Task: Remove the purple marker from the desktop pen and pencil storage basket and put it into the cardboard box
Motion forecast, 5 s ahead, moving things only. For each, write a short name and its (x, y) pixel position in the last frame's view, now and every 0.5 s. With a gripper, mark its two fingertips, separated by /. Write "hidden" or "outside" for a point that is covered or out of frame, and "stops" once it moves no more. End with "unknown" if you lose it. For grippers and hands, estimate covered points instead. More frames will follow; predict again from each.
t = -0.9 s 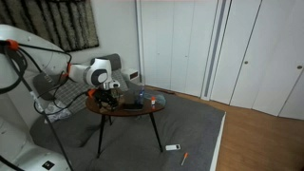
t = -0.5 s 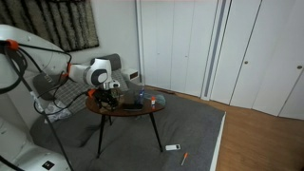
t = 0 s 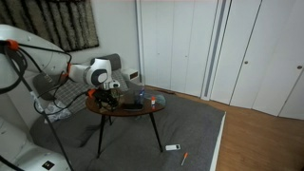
purple marker: (142, 95) (142, 95) (142, 95) (142, 95) (142, 95) (142, 95) (142, 95) (142, 95) (140, 92) (136, 85) (130, 80)
gripper: (113, 111)/(102, 109) (118, 99)/(107, 96) (131, 82)/(122, 80) (143, 82)/(135, 81) (145, 86)/(138, 84) (145, 88)/(139, 87) (144, 89)/(139, 88) (144, 89)/(141, 88) (143, 87)/(141, 87) (138, 78)/(136, 77) (133, 71)/(131, 71)

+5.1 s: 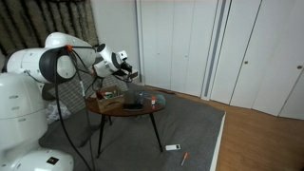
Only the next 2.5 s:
purple marker: (129, 79) (116, 88) (114, 91) (114, 94) stops
gripper: (131, 72)/(129, 71) (116, 80)/(114, 80) (112, 86)/(110, 85) (114, 79)/(107, 77) (122, 72)/(114, 69) (124, 72)/(115, 71)

